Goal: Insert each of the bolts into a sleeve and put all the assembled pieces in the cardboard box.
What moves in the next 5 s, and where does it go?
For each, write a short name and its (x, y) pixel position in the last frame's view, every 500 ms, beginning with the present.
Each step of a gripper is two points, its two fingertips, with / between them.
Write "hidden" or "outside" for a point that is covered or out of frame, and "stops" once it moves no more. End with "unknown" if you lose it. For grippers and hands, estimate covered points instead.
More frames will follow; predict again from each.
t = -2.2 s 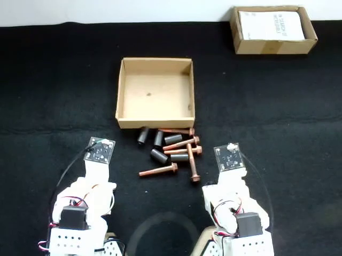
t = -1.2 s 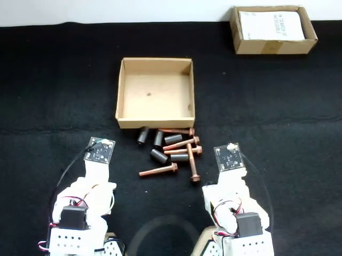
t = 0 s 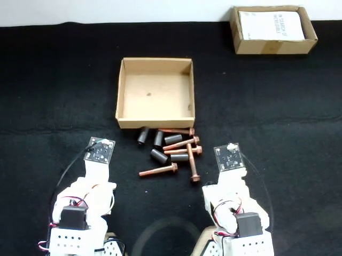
left gripper: (102, 175)/(106, 175) (102, 174)/(106, 175) (92, 150)/(97, 151) (83, 124)/(90, 123) (86, 137)/(96, 136) (92, 165)/(106, 164) (94, 161)/(110, 157) (96, 158)/(115, 150) (95, 167)/(117, 158) (93, 180)/(118, 170) (92, 188)/(118, 176)
right gripper: (209, 182)/(214, 181) (209, 182)/(214, 181) (209, 182)/(214, 181) (209, 182)/(214, 181) (209, 182)/(214, 181) (209, 181)/(214, 180) (210, 173)/(215, 173) (211, 166)/(216, 165) (203, 163)/(209, 163) (191, 162)/(199, 162) (178, 160)/(191, 161)

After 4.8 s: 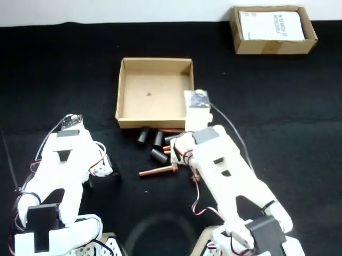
black sleeve: hidden (175, 159) (175, 162) (175, 164) (175, 164) hidden hidden hidden hidden (152, 158) hidden
black sleeve: (159, 156) (157, 157) (157, 157) (157, 157) (157, 158) (145, 163) (136, 163) (130, 161) stops
copper bolt: (192, 163) (187, 163) (187, 163) (187, 163) (187, 163) hidden hidden hidden (171, 165) hidden (171, 165)
copper bolt: (159, 170) (159, 170) (159, 173) (159, 175) (159, 175) (152, 178) (149, 179) stops
right gripper: (184, 162)/(194, 162) (169, 157)/(186, 161) (166, 154)/(184, 159) (184, 140)/(202, 144) (166, 154)/(186, 157) (145, 162)/(163, 163) (135, 163)/(153, 163) (135, 163)/(154, 162) (141, 159)/(159, 159) (151, 151)/(161, 151) (167, 122)/(177, 123)

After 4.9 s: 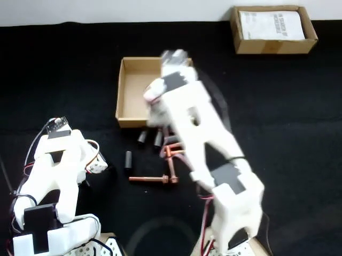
copper bolt: (171, 165) (171, 165) (171, 165) (171, 165) (171, 165) (171, 165) (173, 164) (180, 165) (176, 180) stops
copper bolt: (149, 179) (149, 179) (149, 179) (149, 179) (149, 179) (149, 179) (149, 179) (149, 181) (147, 189) stops
left gripper: (91, 188)/(115, 172) (99, 178)/(114, 176) (108, 169)/(113, 180) (116, 159)/(112, 185) (154, 169)/(144, 189) (172, 158)/(162, 180) (173, 154)/(166, 176) (175, 150)/(169, 170) (173, 162)/(164, 183) (175, 167)/(167, 187) (179, 171)/(173, 189)

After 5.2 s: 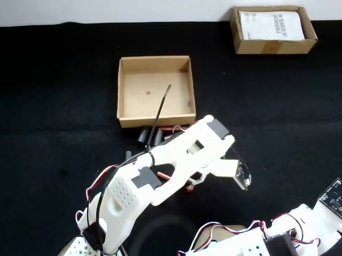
black sleeve: hidden hidden hidden (297, 171) (235, 145) (194, 143) (190, 139) (190, 139) hidden hidden (216, 123)
copper bolt: (175, 182) (176, 179) (181, 172) hidden (192, 99) (179, 121) (195, 108) (196, 109) (193, 120) (202, 122) (215, 121)
left gripper: (181, 173)/(176, 189) (183, 178)/(180, 185) (188, 171)/(185, 177) (197, 122)/(201, 127) (191, 100)/(198, 103) (176, 116)/(183, 120) (193, 100)/(202, 104) (193, 100)/(203, 104) (191, 110)/(200, 115) (153, 116)/(167, 118) (107, 119)/(127, 120)
right gripper: outside outside outside (289, 168)/(301, 174) (226, 146)/(239, 150) (187, 145)/(200, 145) (184, 142)/(196, 140) (184, 142)/(196, 139) (184, 142)/(197, 139) (193, 133)/(207, 133) (205, 123)/(220, 126)

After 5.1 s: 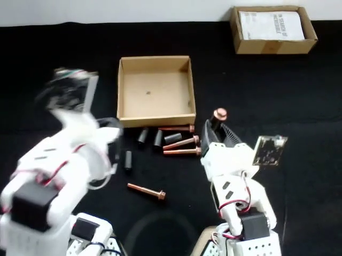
black sleeve: (216, 123) (203, 96) (181, 91) hidden hidden hidden hidden (158, 117) hidden hidden hidden
copper bolt: (217, 121) (203, 94) (180, 88) hidden hidden hidden hidden (162, 118) hidden hidden hidden
left gripper: (97, 120)/(119, 120) (67, 133)/(72, 133) (62, 139)/(68, 139) (64, 138)/(69, 138) (64, 138)/(69, 138) (64, 138)/(69, 138) (64, 138)/(69, 138) (64, 138)/(69, 138) (64, 138)/(69, 138) (64, 138)/(69, 138) (73, 145)/(78, 145)
right gripper: (208, 121)/(222, 124) (196, 97)/(209, 96) (173, 102)/(181, 94) (161, 118)/(165, 108) (153, 116)/(160, 102) (147, 129)/(161, 125) (136, 145)/(152, 143) (123, 161)/(140, 158) (130, 143)/(144, 142) (141, 117)/(153, 117) outside

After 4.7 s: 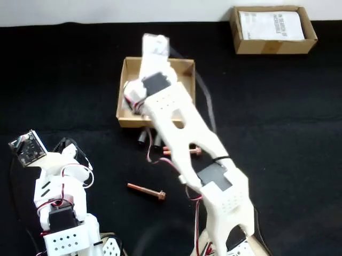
black sleeve: hidden hidden hidden hidden hidden hidden hidden hidden hidden (322, 143) (211, 145)
copper bolt: (147, 191) (147, 191) (147, 191) (147, 191) (147, 191) (147, 191) (147, 191) (148, 187) (151, 183) hidden hidden
left gripper: (64, 138)/(69, 138) (80, 149)/(85, 150) (96, 161)/(101, 163) (121, 174)/(125, 179) (144, 181)/(144, 193) (148, 181)/(147, 197) (149, 182)/(147, 198) (154, 181)/(152, 192) (158, 180)/(158, 187) (157, 125)/(162, 130) (159, 117)/(167, 121)
right gripper: (145, 107)/(156, 108) outside outside outside outside outside outside outside outside (315, 136)/(330, 146) (203, 143)/(217, 145)

